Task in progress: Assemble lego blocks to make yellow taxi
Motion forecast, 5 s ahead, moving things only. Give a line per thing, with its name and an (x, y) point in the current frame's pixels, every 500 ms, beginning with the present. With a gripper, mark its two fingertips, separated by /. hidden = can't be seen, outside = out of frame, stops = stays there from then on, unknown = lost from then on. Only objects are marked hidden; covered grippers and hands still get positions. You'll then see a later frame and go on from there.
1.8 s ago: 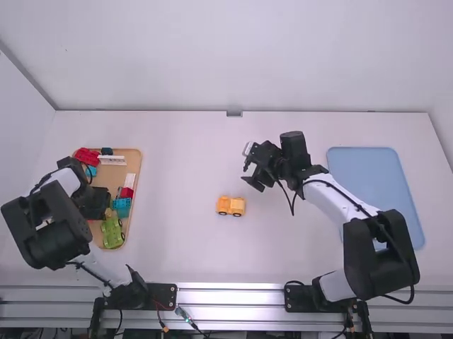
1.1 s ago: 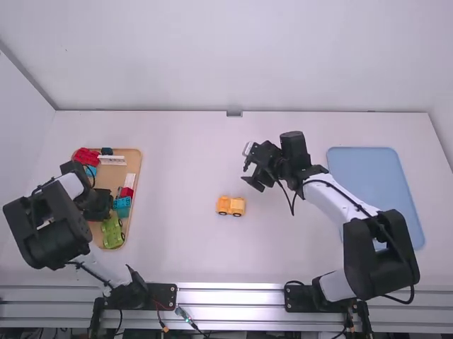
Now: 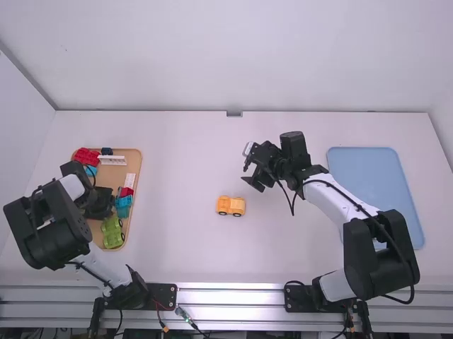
yellow lego brick: hidden hidden (161, 138) (215, 148) (218, 150) (221, 152) (223, 153) (223, 153) (224, 155) (229, 157) (232, 160)
robot's left gripper: (112, 213)/(113, 208) (92, 185)/(94, 180) (157, 143)/(163, 142) (212, 149)/(216, 153) (223, 148)/(227, 152) (223, 152)/(227, 156) (223, 152)/(227, 155) (225, 151)/(230, 155) (216, 145)/(238, 162) (212, 150)/(228, 166) (224, 153)/(227, 178)
robot's right gripper: (243, 177)/(254, 151) (237, 160)/(254, 137) (232, 140)/(254, 124) (229, 152)/(242, 138) (226, 156)/(235, 142) (220, 154)/(229, 143) (219, 155)/(227, 145) (223, 152)/(227, 146) (223, 151)/(226, 147) (233, 155)/(236, 150) (234, 162)/(233, 155)

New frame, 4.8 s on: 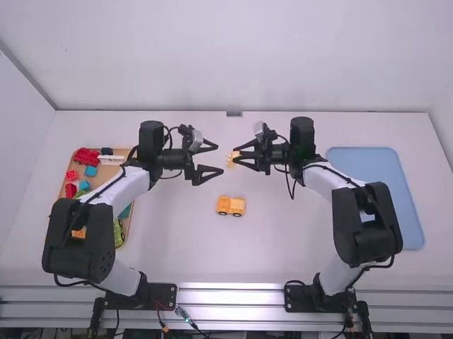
yellow lego brick: (233, 159) (231, 162) (230, 165) (230, 165) (227, 168) (212, 177) (194, 188) (198, 198) (198, 201) hidden hidden
robot's left gripper: (218, 147)/(223, 171) (231, 157)/(231, 182) (233, 162)/(233, 178) (231, 162)/(231, 172) (231, 167)/(231, 174) (212, 182)/(215, 187) (183, 193)/(190, 192) (196, 200)/(201, 194) (194, 202)/(197, 195) (195, 203)/(196, 196) (197, 212)/(201, 189)
robot's right gripper: (234, 158)/(235, 152) (234, 164)/(233, 157) (230, 167)/(229, 160) (231, 166)/(231, 159) (231, 175)/(228, 149) (234, 153)/(250, 136) (244, 142)/(263, 128) (245, 144)/(265, 132) stops

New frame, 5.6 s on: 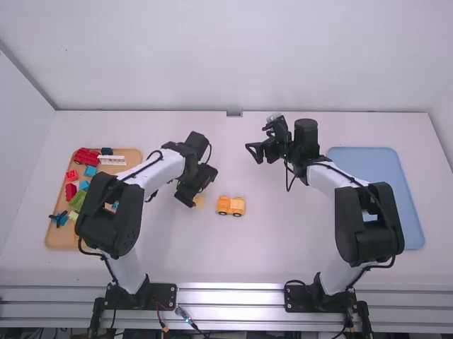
robot's left gripper: (194, 205)/(210, 183) (186, 155)/(211, 168) (192, 152)/(196, 180) (195, 161)/(189, 189) (201, 180)/(197, 207) (202, 188)/(199, 214) (203, 187)/(201, 212) (200, 189)/(201, 209) (200, 194)/(201, 210) (200, 198)/(200, 206) (200, 199)/(200, 206)
robot's right gripper: (247, 145)/(266, 133) (247, 145)/(266, 133) (247, 143)/(266, 131) (247, 143)/(267, 130) (247, 145)/(267, 133) (241, 149)/(260, 136) (241, 151)/(260, 138) (241, 150)/(260, 137) (241, 151)/(260, 137) (241, 151)/(260, 137) (238, 159)/(253, 141)

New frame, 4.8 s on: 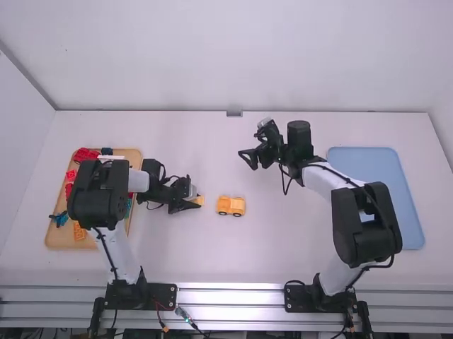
yellow lego brick: (198, 201) (198, 200) (197, 192) (198, 187) (202, 187) (211, 194) (219, 197) stops
robot's left gripper: (200, 198)/(200, 206) (200, 197)/(200, 204) (199, 190)/(199, 196) (201, 184)/(201, 191) (203, 182)/(203, 189) (215, 191)/(214, 198) (223, 193)/(222, 200) (225, 192)/(225, 200) stops
robot's right gripper: (240, 152)/(258, 138) (246, 164)/(260, 143) (239, 196)/(248, 169) (235, 211)/(240, 185) (233, 219)/(236, 193) (231, 215)/(234, 193) (230, 208)/(232, 193) stops

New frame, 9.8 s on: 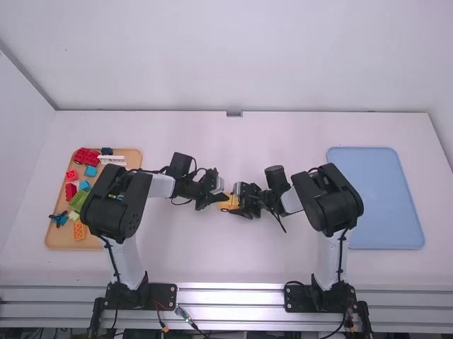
robot's left gripper: (228, 199)/(228, 199) (229, 201)/(229, 201) (231, 198)/(231, 198) (223, 189)/(223, 189) (196, 154)/(205, 180) (189, 152)/(202, 174) (144, 177)/(171, 182) (82, 208)/(111, 196) (58, 237)/(86, 219) (64, 230)/(93, 216) (72, 236)/(90, 229)
robot's right gripper: (230, 210)/(232, 194) (230, 210)/(231, 196) (231, 208)/(233, 194) (230, 209)/(232, 194) (231, 214)/(235, 189) (245, 204)/(253, 177) (247, 193)/(256, 164) (249, 183)/(258, 155) (248, 179)/(258, 150) (254, 172)/(266, 144) (254, 170)/(266, 141)

